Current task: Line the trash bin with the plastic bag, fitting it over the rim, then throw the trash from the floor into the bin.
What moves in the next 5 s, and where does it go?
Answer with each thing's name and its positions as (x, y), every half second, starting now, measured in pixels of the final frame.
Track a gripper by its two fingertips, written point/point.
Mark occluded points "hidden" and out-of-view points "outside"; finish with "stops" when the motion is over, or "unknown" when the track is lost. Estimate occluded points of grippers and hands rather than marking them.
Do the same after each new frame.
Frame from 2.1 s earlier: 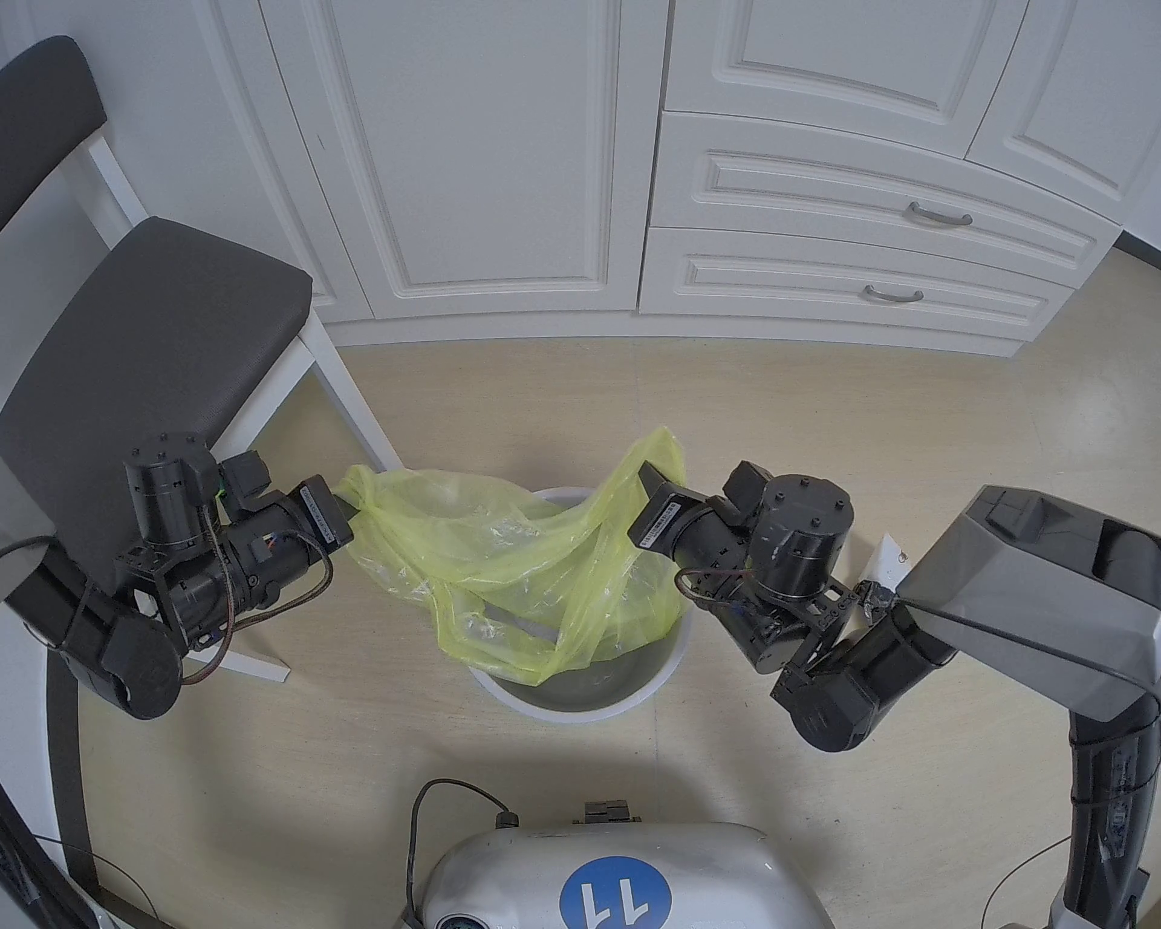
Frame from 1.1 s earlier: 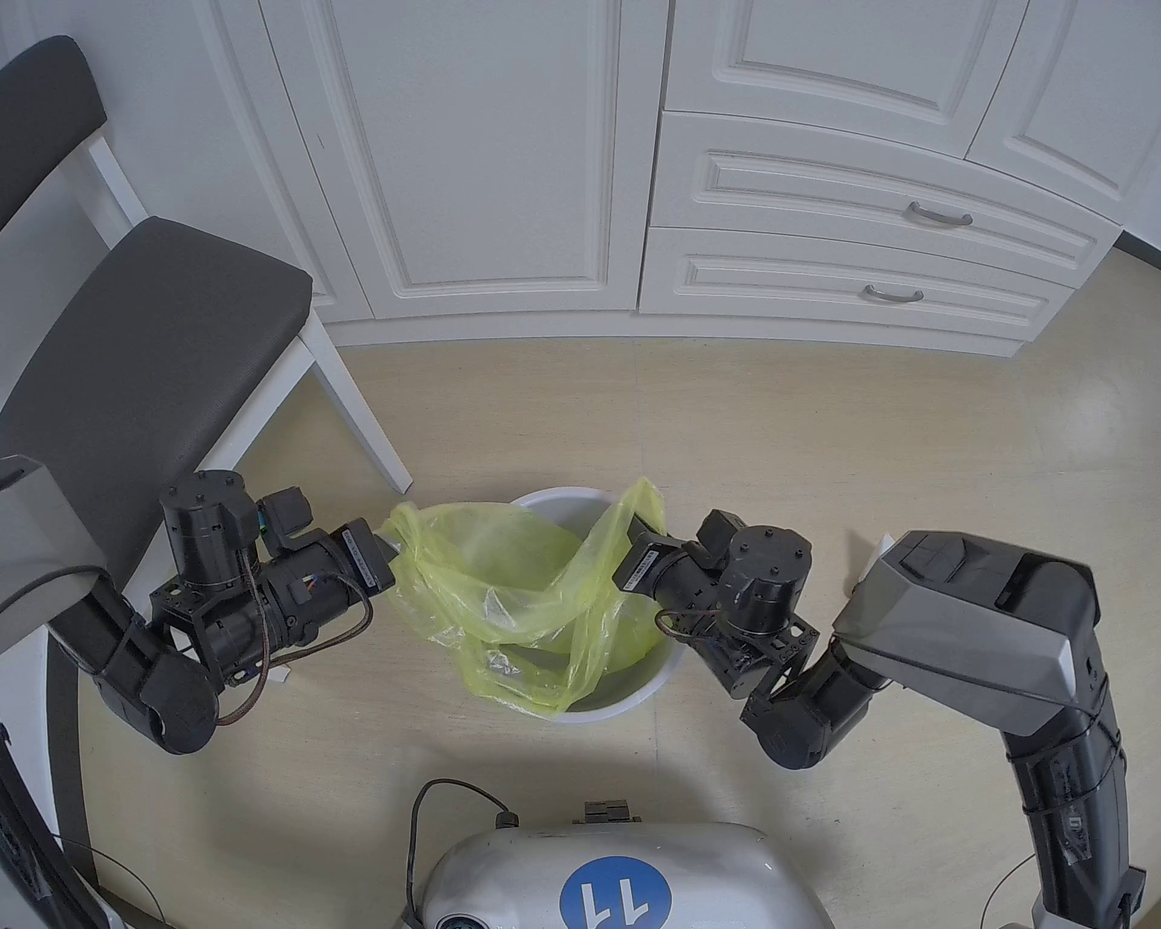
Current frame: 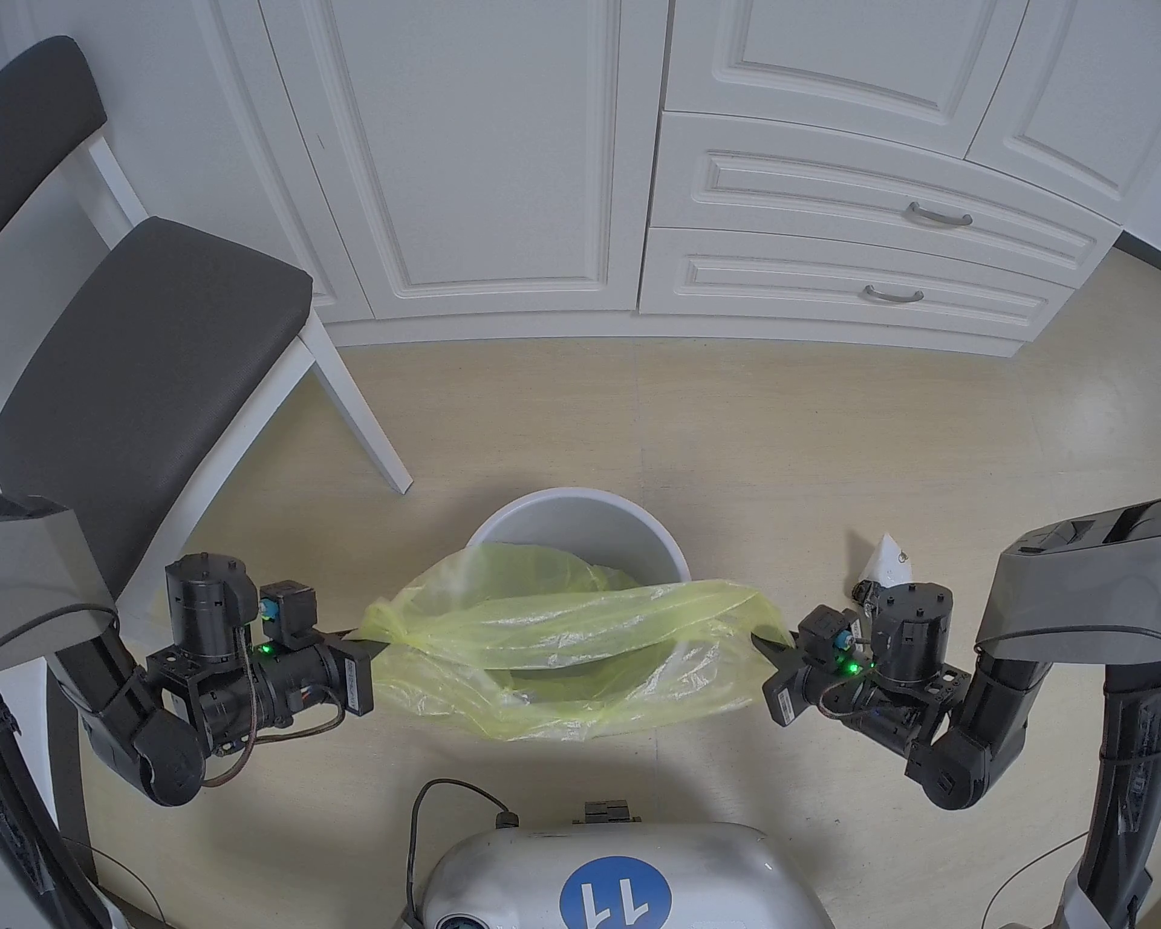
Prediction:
yellow plastic bag: (564, 648) (564, 660) (564, 671) (562, 668) (558, 665) (552, 661) (551, 659) (551, 659) (549, 658) (544, 655) (539, 652)
robot's left gripper: (385, 636)/(389, 637) (382, 671)/(387, 673) (363, 663)/(368, 666) (365, 679)/(369, 682) (364, 674)/(368, 676) (366, 629)/(371, 631) (372, 619)/(377, 621) (395, 620)/(399, 622) (413, 625)/(418, 627) (391, 607)/(396, 609) (371, 587)/(375, 588)
robot's right gripper: (755, 636)/(759, 633) (755, 688)/(758, 684) (770, 675)/(773, 671) (778, 667)/(781, 663) (752, 659)/(760, 652) (720, 704)/(782, 635) (721, 742)/(771, 657) (701, 700)/(777, 632) (637, 642)/(726, 569) (649, 657)/(717, 543) (538, 704)/(606, 575)

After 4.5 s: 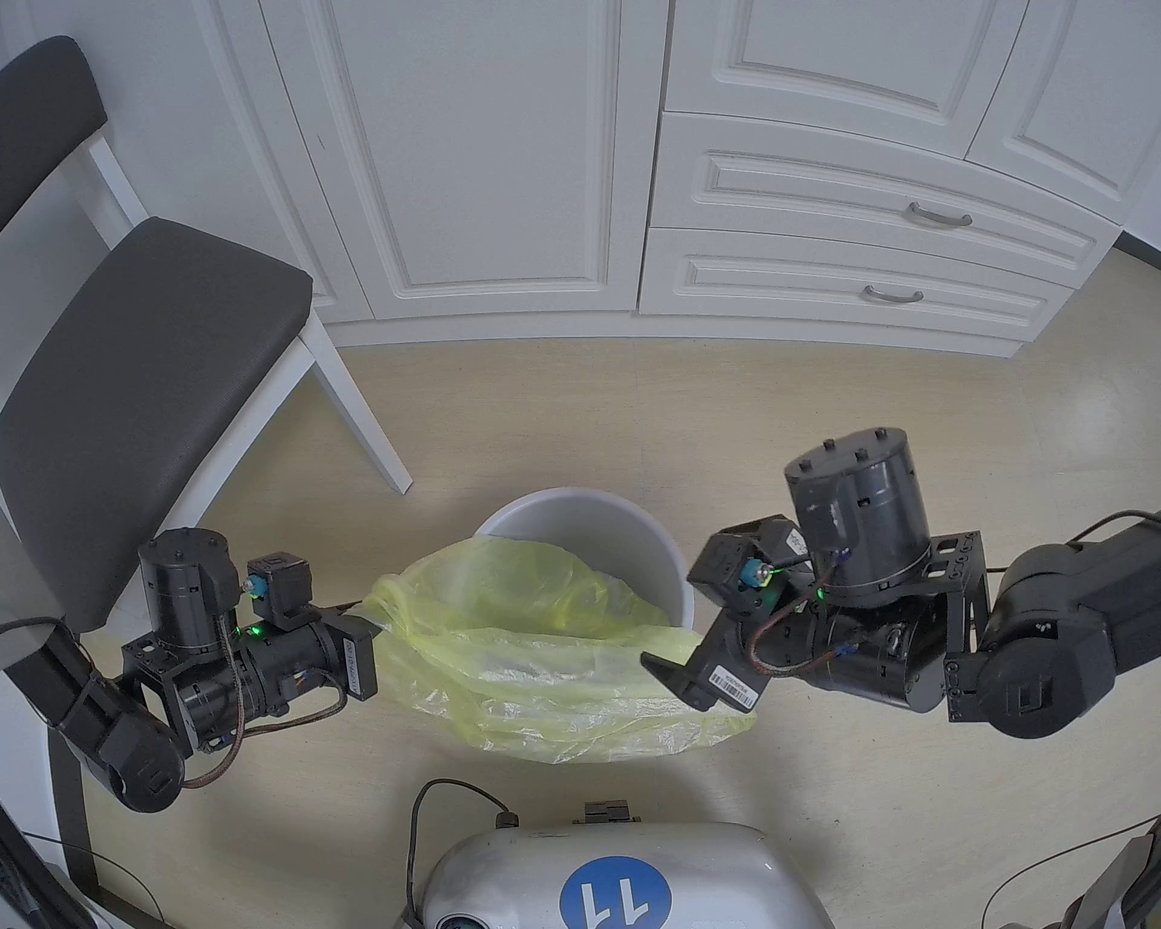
yellow plastic bag: (544, 655) (539, 652) (534, 648) (534, 645) (537, 629) (536, 606) (541, 604) (548, 599) stops
robot's left gripper: (391, 607)/(396, 609) (371, 587)/(375, 588) (370, 590)/(375, 592) (363, 598)/(368, 600) (369, 602)/(374, 604) (380, 598)/(384, 598) (412, 581)/(416, 581) (414, 585)/(419, 585) (411, 590)/(415, 590) (425, 608)/(430, 608) (419, 625)/(423, 626)
robot's right gripper: (649, 657)/(717, 543) (538, 704)/(606, 575) (512, 768)/(568, 652) (552, 679)/(570, 648) (568, 500)/(572, 496) (588, 477)/(592, 473) (608, 454)/(611, 451) (584, 462)/(653, 402) (654, 535)/(752, 466) (856, 648)/(958, 602) (844, 588)/(945, 566)

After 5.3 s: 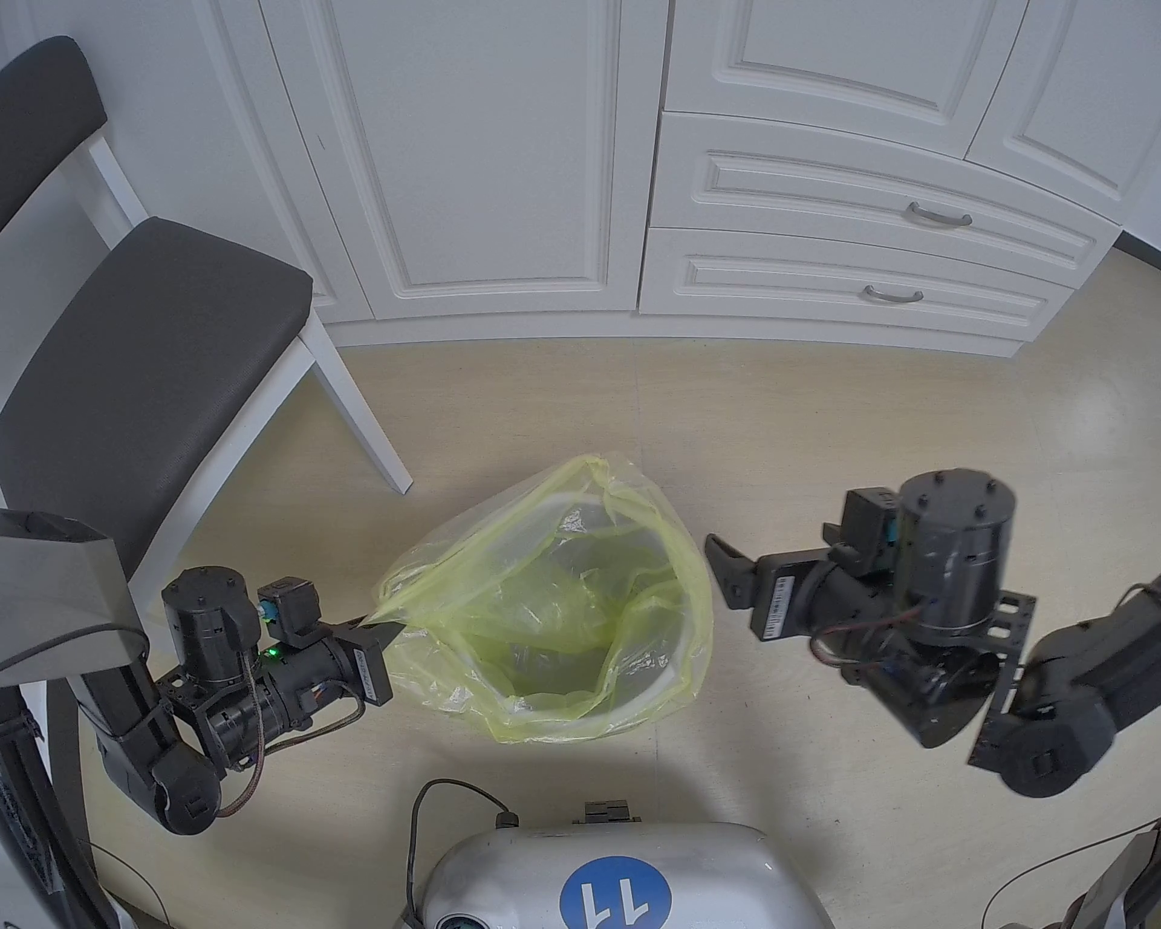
robot's left gripper: (401, 617)/(406, 618) (343, 602)/(415, 617) (333, 592)/(409, 603) (326, 573)/(395, 562) (345, 553)/(415, 530) (356, 568)/(420, 538) (345, 598)/(412, 568) (339, 579)/(409, 559) (323, 620)/(386, 618) (363, 622)/(432, 628) (409, 619)/(494, 624)
robot's right gripper: (713, 541)/(823, 530) (648, 570)/(743, 566) (681, 556)/(767, 559) (699, 514)/(781, 525) (700, 504)/(777, 518) (695, 512)/(768, 530) (698, 539)/(771, 554) (708, 563)/(786, 568) (670, 679)/(750, 664) (649, 736)/(728, 711) (650, 741)/(728, 716)

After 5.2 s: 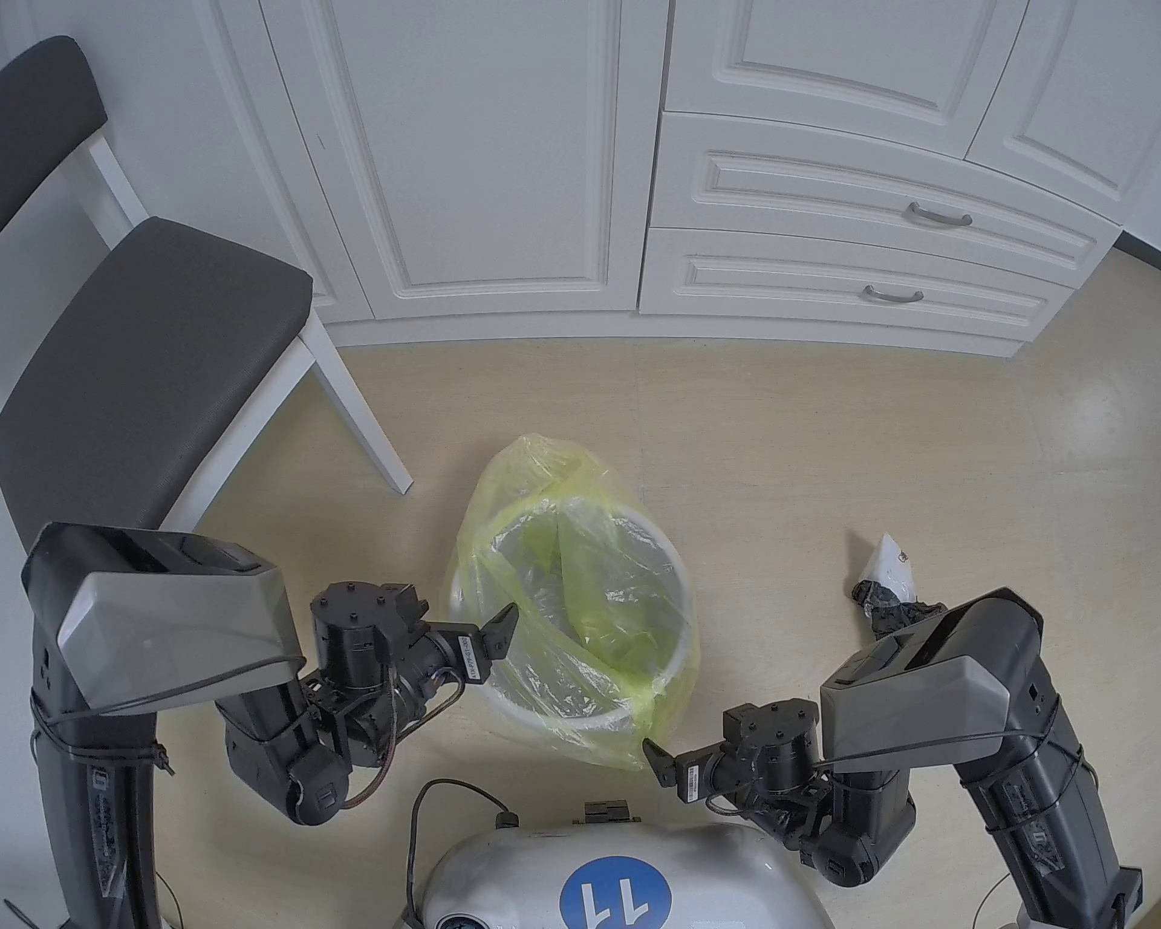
yellow plastic bag: (571, 604) (577, 602) (575, 604) (570, 601) (557, 597) (552, 597) (557, 601) (561, 607) (558, 604) stops
robot's left gripper: (428, 609)/(513, 612) (408, 591)/(496, 590) (373, 581)/(467, 587) (364, 571)/(460, 580) (335, 566)/(429, 574) (335, 576)/(420, 581) (343, 603)/(416, 595) (376, 624)/(446, 609) (353, 599)/(422, 583) (347, 582)/(418, 567) (350, 580)/(421, 564)
robot's right gripper: (650, 745)/(727, 720) (651, 750)/(728, 725) (653, 750)/(730, 725) (656, 747)/(733, 722) (670, 731)/(750, 698) (682, 707)/(764, 671) (701, 671)/(783, 642) (706, 655)/(787, 630) (709, 616)/(789, 604) (681, 583)/(761, 583) (671, 616)/(748, 614)

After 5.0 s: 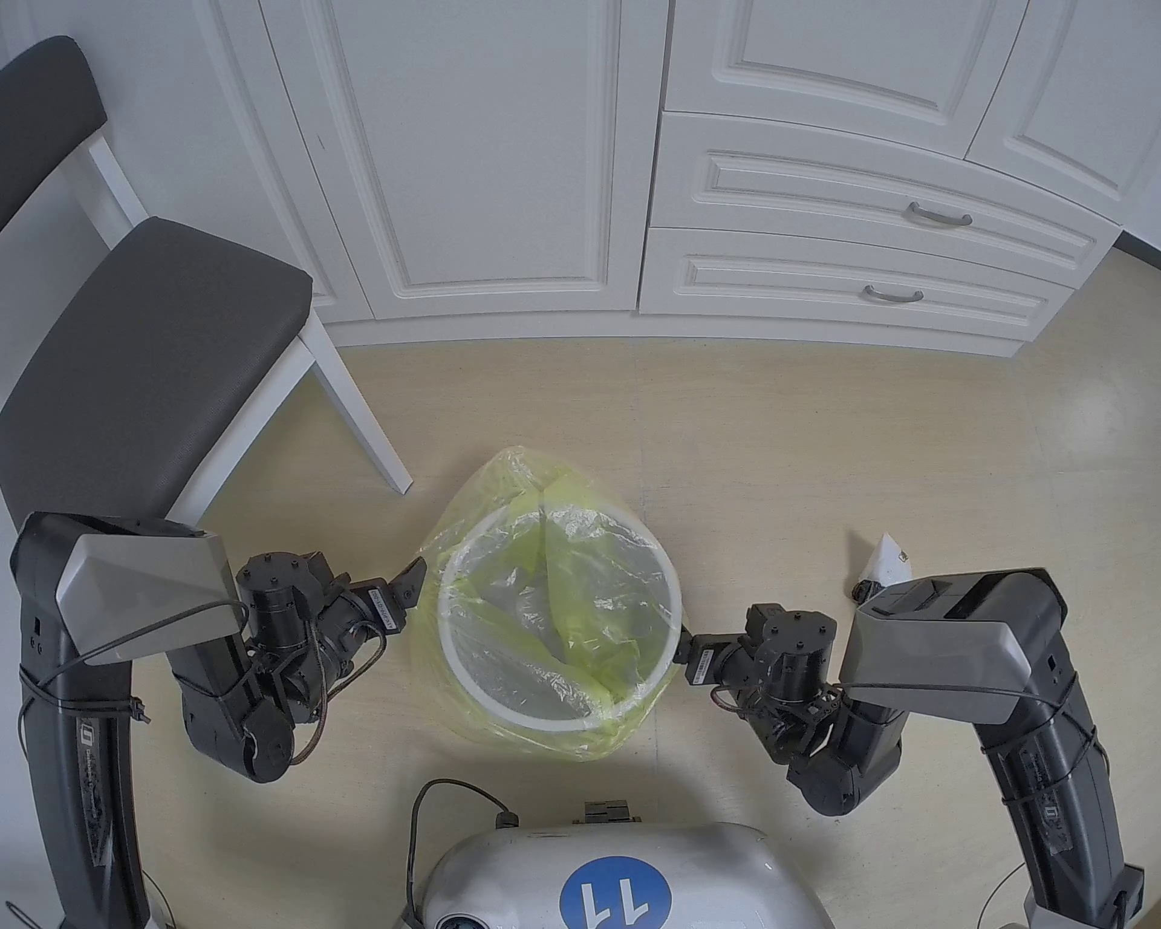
yellow plastic bag: (550, 604) (551, 610) (556, 614) (560, 618) stops
robot's left gripper: (350, 580)/(421, 564) (345, 575)/(417, 561) (305, 576)/(377, 561) (290, 588)/(361, 572) (288, 606)/(362, 593) (311, 658)/(385, 656) (361, 660)/(434, 651) (379, 673)/(450, 664) (351, 652)/(430, 651) (315, 575)/(403, 578) (289, 510)/(388, 527)
robot's right gripper: (671, 616)/(748, 614) (682, 643)/(753, 642) (690, 670)/(758, 675) (721, 643)/(791, 653) (764, 594)/(833, 597) (853, 601)/(934, 582) (868, 597)/(949, 592) (864, 615)/(946, 606) (880, 598)/(960, 586) (891, 578)/(971, 567) (913, 585)/(988, 587)

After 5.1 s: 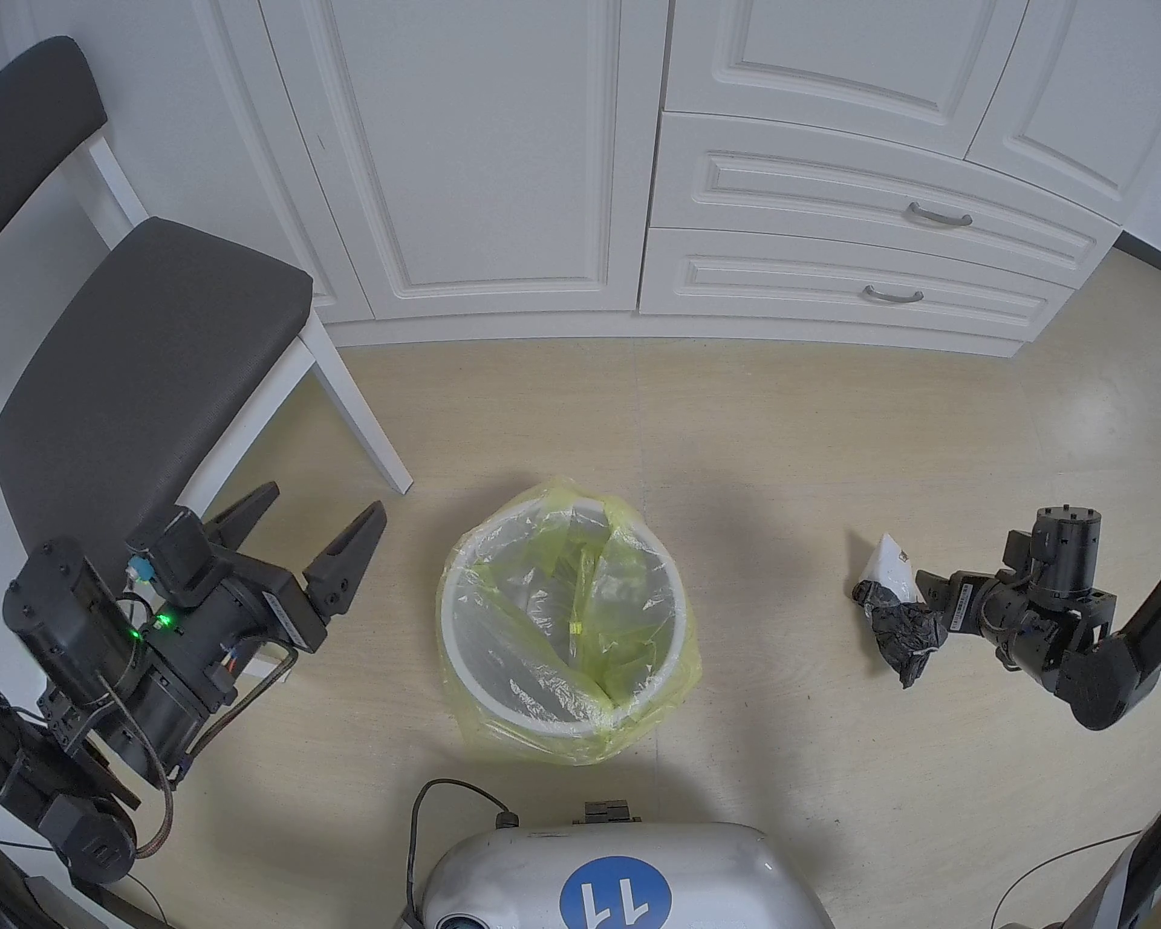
robot's left gripper: (276, 493)/(378, 513) (209, 426)/(311, 443) (195, 456)/(298, 476) (219, 480)/(328, 516) (204, 460)/(310, 491) (198, 442)/(304, 467) (172, 424)/(276, 446) (119, 392)/(224, 417) (102, 378)/(206, 403) (97, 374)/(201, 398) (92, 363)/(195, 382)
robot's right gripper: (922, 577)/(994, 584) (929, 588)/(994, 603) (985, 614)/(1052, 629) (1074, 591)/(1145, 595) (1124, 583)/outside (1091, 520)/(1152, 537) (1027, 441)/(1092, 448) (1002, 490)/(1069, 490) (960, 532)/(1023, 539) (938, 571)/(996, 579) (927, 601)/(979, 613)

